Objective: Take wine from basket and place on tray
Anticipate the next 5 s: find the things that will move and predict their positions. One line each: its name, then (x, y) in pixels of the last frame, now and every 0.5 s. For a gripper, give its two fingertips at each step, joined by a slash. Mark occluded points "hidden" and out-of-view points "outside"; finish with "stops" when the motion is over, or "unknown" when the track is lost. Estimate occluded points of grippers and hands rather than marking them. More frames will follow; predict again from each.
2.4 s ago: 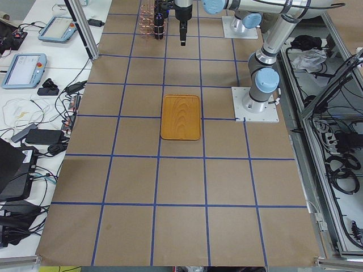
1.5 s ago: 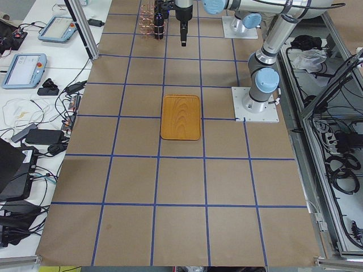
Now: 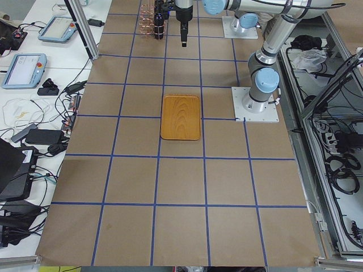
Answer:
dark wine bottle: (159, 20) (159, 20) (159, 20) (159, 20) (159, 18) (159, 12) (158, 7) (161, 6) (167, 17) (173, 31) (176, 44)
robot's left gripper: (184, 47)/(185, 36) (184, 47)/(184, 36) (184, 46)/(184, 35) (183, 47)/(184, 36) (182, 50)/(182, 39) (182, 54)/(181, 42) stops
robot's right gripper: outside outside outside outside outside (158, 1)/outside outside outside outside (176, 12)/(177, 9) (176, 29)/(178, 26)

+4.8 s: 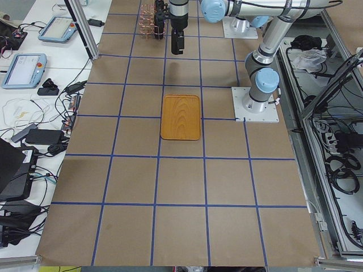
dark wine bottle: (176, 39) (176, 49) (177, 55) (178, 58) stops
robot's left gripper: (181, 54)/(179, 43) (181, 54)/(179, 43) (182, 54)/(180, 43) (183, 54)/(180, 43) (183, 54)/(181, 42) (181, 49)/(181, 37) (181, 40)/(183, 29) (180, 40)/(182, 30) (177, 46)/(179, 36) (177, 50)/(180, 40) (178, 50)/(180, 41)
robot's right gripper: (176, 23)/(178, 19) (176, 34)/(178, 31) (177, 38)/(180, 35) (176, 36)/(180, 29) (174, 13)/(177, 5) outside outside outside stops

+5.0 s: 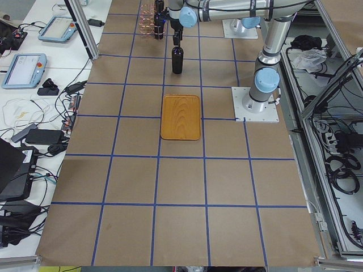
dark wine bottle: (178, 58) (178, 58) (177, 58) (177, 57) (177, 56) (176, 57) (172, 63) (168, 69) (171, 80) (177, 93) (181, 102)
robot's left gripper: (178, 50)/(180, 41) (178, 49)/(180, 42) (178, 48)/(180, 41) (179, 48)/(180, 42) (179, 47)/(180, 44) (178, 46)/(179, 42) (173, 47)/(174, 43) (168, 57)/(169, 53) (170, 72)/(171, 68) (176, 86)/(178, 81) (181, 96)/(183, 91)

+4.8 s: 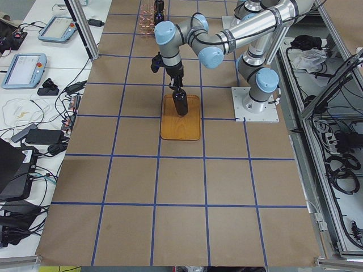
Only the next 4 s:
dark wine bottle: (180, 100) (181, 104) (183, 106) stops
robot's left gripper: (179, 92)/(181, 88) (181, 97)/(182, 92) (179, 98)/(181, 93) (178, 98)/(182, 85) (180, 82)/(180, 69) (171, 60)/(174, 49) (171, 48)/(174, 38) (174, 42)/(177, 32) (177, 41)/(179, 30)

